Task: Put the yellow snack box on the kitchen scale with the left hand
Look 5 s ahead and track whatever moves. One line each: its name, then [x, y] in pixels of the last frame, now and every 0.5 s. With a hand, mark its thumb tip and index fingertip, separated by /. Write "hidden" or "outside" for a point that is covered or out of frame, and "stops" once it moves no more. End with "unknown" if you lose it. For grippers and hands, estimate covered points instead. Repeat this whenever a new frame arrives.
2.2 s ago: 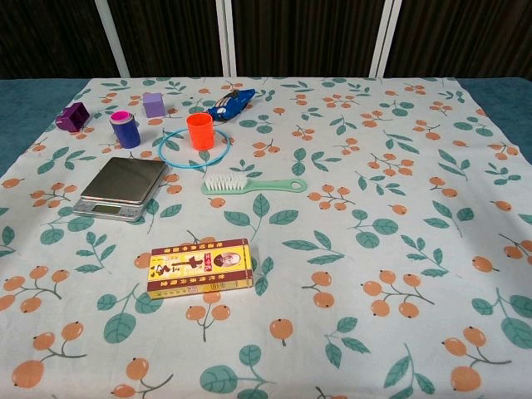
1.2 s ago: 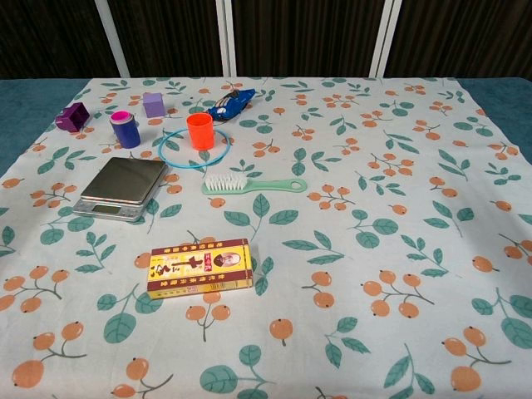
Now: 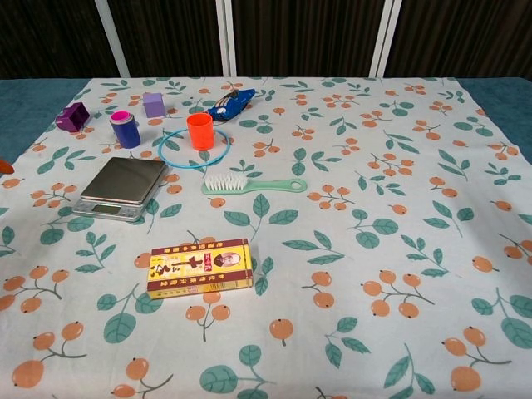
left robot hand: [0, 199]/[12, 171] [0, 206]/[38, 184] [13, 215]/[61, 193] [34, 223]/[81, 204] [35, 221]/[81, 201] [34, 221]/[81, 204] [35, 220]/[80, 206] [35, 218]/[79, 206] [37, 218]/[81, 205] [39, 219]/[82, 204] [40, 203]/[77, 195]

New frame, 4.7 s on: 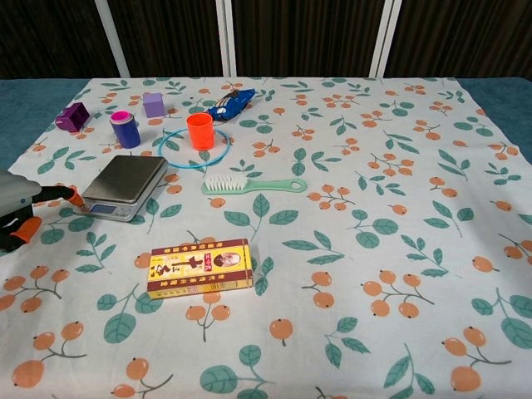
yellow snack box: [200, 268] [200, 268] [200, 268] [200, 268] [200, 268] [200, 268] [202, 263] [208, 236] [147, 172] [112, 146] [116, 155]
left robot hand: [39, 219]/[82, 204] [40, 193]/[73, 188] [49, 213]/[99, 142] [89, 238]/[147, 143] [136, 274]/[189, 180] [161, 301]/[213, 210] [169, 299]/[217, 218] [179, 266]/[214, 207] [115, 194]/[161, 148] [81, 165]/[125, 124] [87, 175]/[128, 136]

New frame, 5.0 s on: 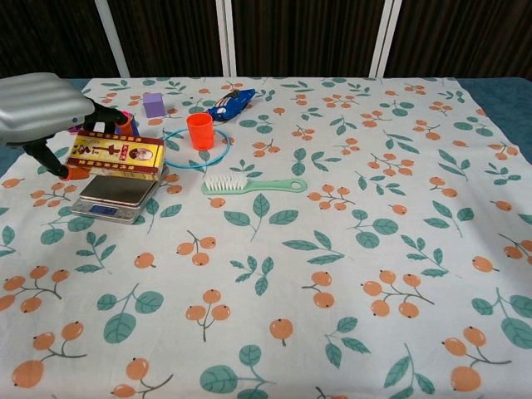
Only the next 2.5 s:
yellow snack box: [116, 155] [120, 168] [111, 166] [110, 171] stops
left robot hand: [87, 175]/[128, 136] [92, 186]/[130, 148] [83, 184]/[123, 147] [78, 182]/[126, 139] [81, 173]/[134, 116] [88, 160]/[142, 89]

